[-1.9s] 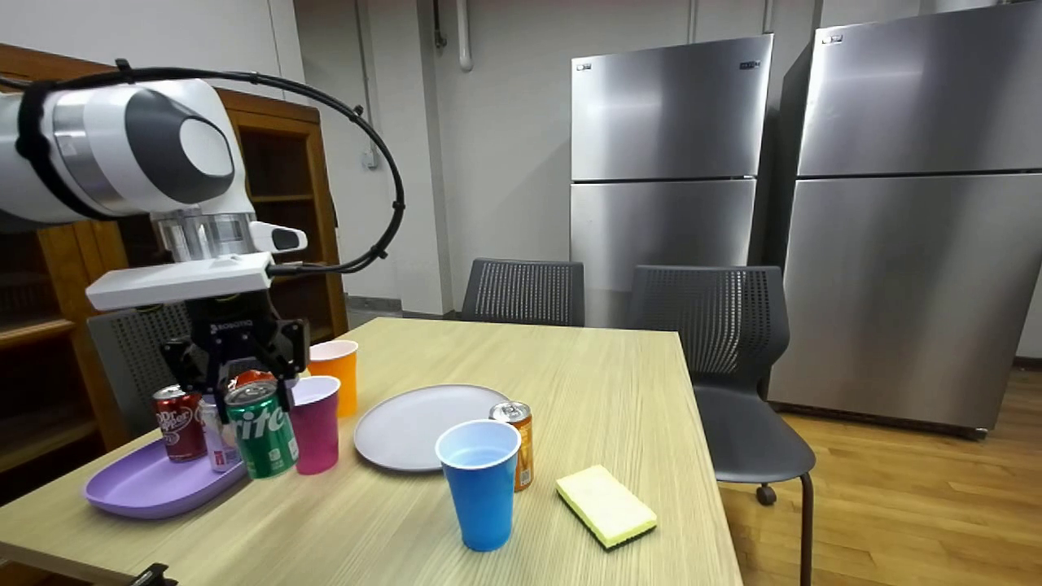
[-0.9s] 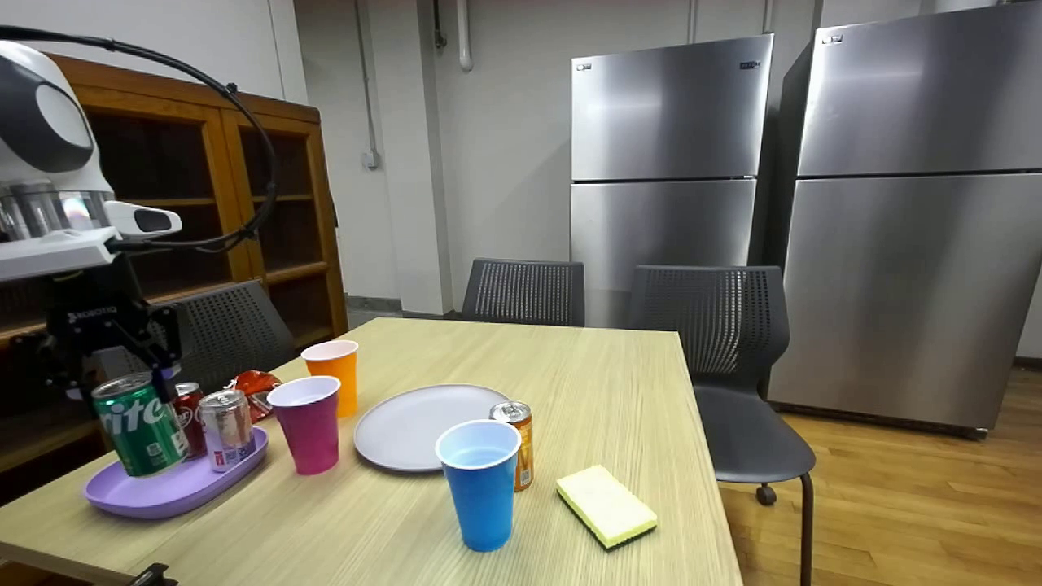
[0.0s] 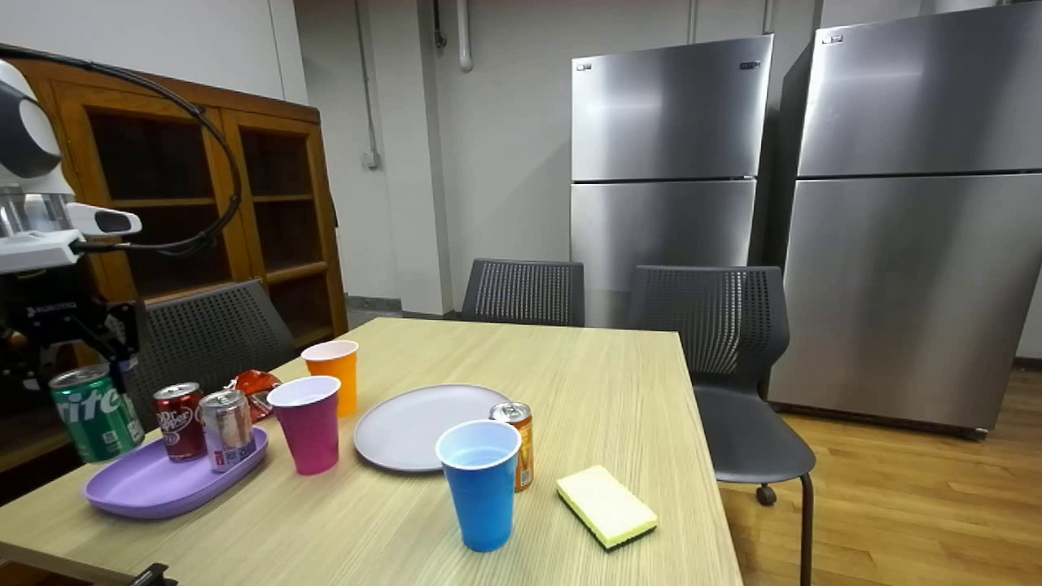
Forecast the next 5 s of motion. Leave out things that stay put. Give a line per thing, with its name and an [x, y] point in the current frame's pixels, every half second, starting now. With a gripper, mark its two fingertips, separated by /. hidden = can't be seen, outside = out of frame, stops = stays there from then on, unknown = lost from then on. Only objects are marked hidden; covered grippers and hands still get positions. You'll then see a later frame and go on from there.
green Sprite can: [98, 413] [102, 423] [114, 430] [123, 436] [131, 442] stops
gripper: [127, 388]/[65, 402] [130, 397]/[71, 410] [140, 407]/[85, 418] [149, 414]/[96, 425] [156, 419]/[105, 429] [159, 421]/[101, 432] [168, 402]/[94, 416] [177, 360]/[103, 374] [230, 325]/[162, 337] [307, 311]/[247, 319] [383, 314]/[326, 317]

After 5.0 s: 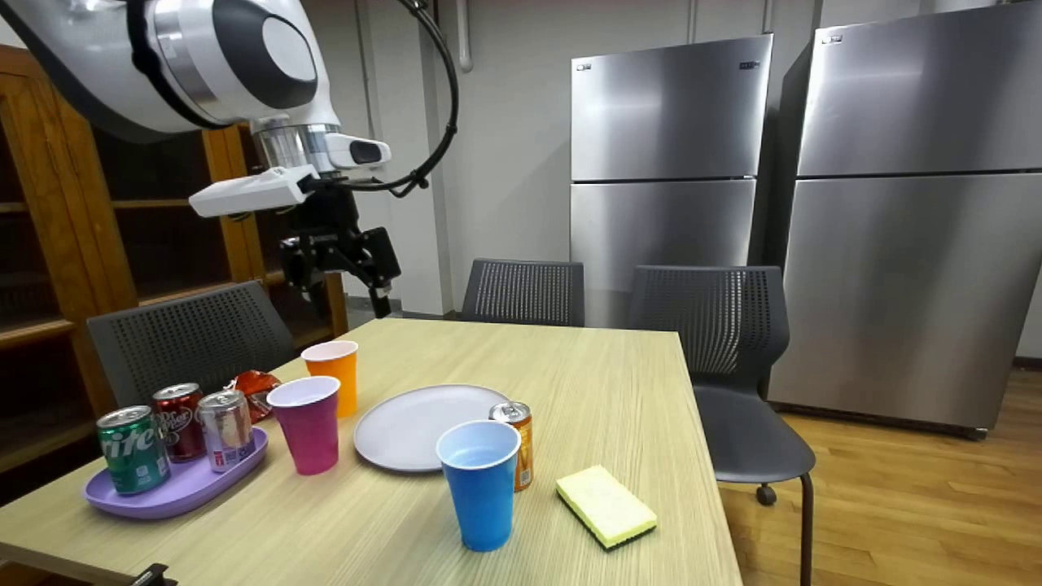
orange soda can: [511, 446] [511, 446] [511, 446] [511, 446] [511, 446] [511, 446] [511, 446] [511, 446] [510, 435] [498, 406] [472, 367]
gripper: [383, 314]/[326, 317] [443, 320]/[385, 319] [481, 339]/[425, 335] [510, 366]/[455, 359] [529, 391]/[475, 384] [535, 414]/[482, 405] [537, 428]/[483, 419] [532, 435]/[492, 428] [531, 432]/[495, 425] [522, 395]/[486, 392] [495, 354]/[456, 355]

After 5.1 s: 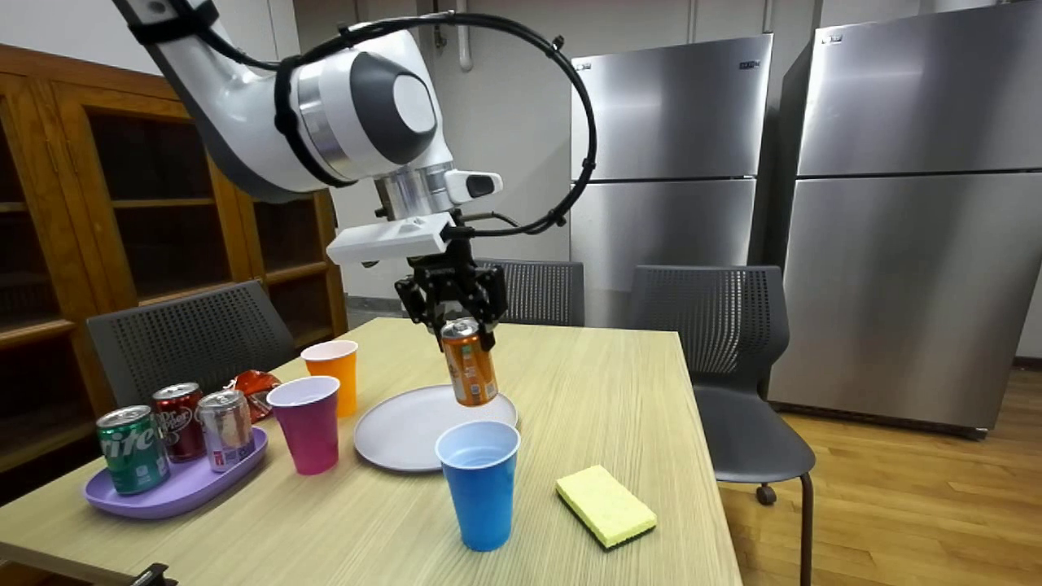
orange soda can: [469, 361] [410, 334] [347, 308] [257, 307] [184, 326] [161, 348] [153, 372] [149, 391] [151, 409] [156, 428] [164, 441]
gripper: [490, 348]/[450, 351] [435, 316]/[394, 321] [367, 290]/[324, 297] [277, 287]/[230, 295] [211, 302]/[158, 311] [188, 324]/[132, 335] [181, 347]/[124, 358] [178, 365]/[122, 376] [180, 384]/[125, 393] [184, 404]/[133, 413] [192, 417]/[144, 424]

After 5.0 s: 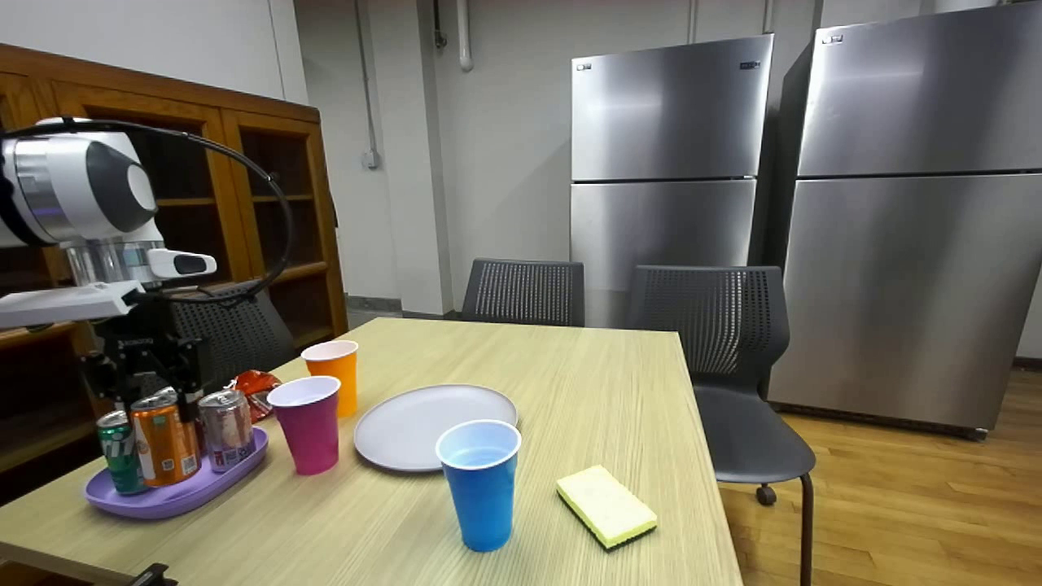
orange soda can: [164, 441] [175, 446] [179, 451] stops
gripper: [192, 417]/[144, 424] [200, 426]/[154, 431] [203, 430]/[158, 435] [208, 430]/[159, 435] [221, 417]/[158, 423] [232, 380]/[170, 386] [258, 332]/[199, 335] [281, 312]/[224, 316] [285, 314]/[228, 318] [294, 329]/[238, 336] [298, 360]/[242, 366]

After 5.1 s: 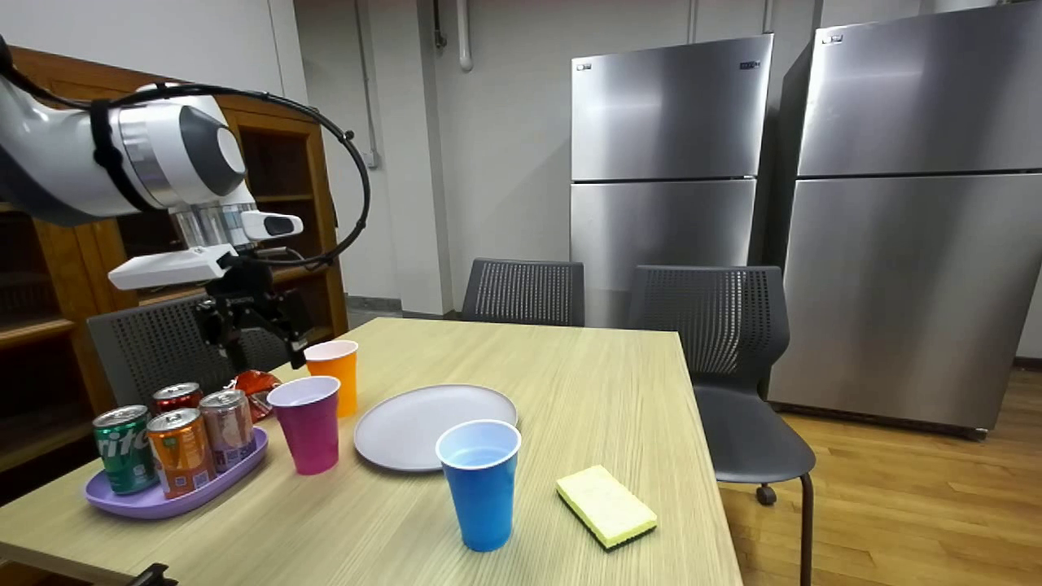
magenta plastic cup: [308, 423] [308, 423] [308, 423] [308, 420] [309, 416] [309, 400] [324, 361] [379, 352] [418, 357] [448, 366] [465, 372]
gripper: [299, 364]/[244, 370] [309, 382]/[255, 386] [314, 392]/[261, 396] [304, 401]/[277, 403] [290, 403]/[288, 403] [289, 381]/[286, 381] [304, 344]/[302, 344] [356, 335]/[354, 335] [399, 340]/[397, 340] [429, 352]/[426, 353] [447, 358]/[445, 358]

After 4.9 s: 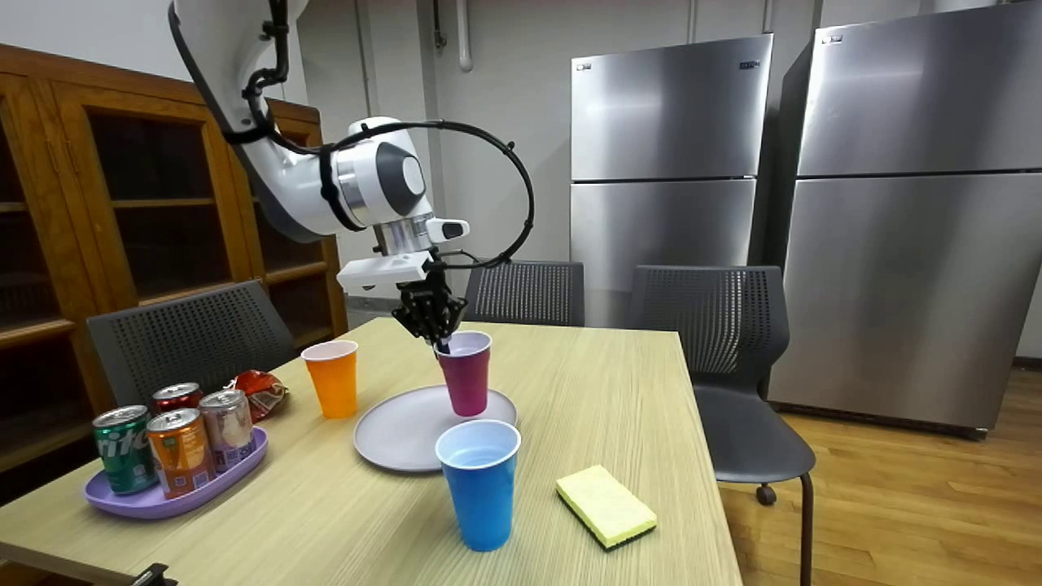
gripper: [445, 357]/[443, 357] [455, 361]/[452, 361] [459, 361]/[454, 362] [474, 353]/[444, 355] [475, 324]/[431, 327] [443, 306]/[399, 310] [394, 300]/[349, 305] [358, 306]/[313, 312] [348, 318]/[303, 325] [350, 334]/[306, 341] [356, 338]/[313, 345]

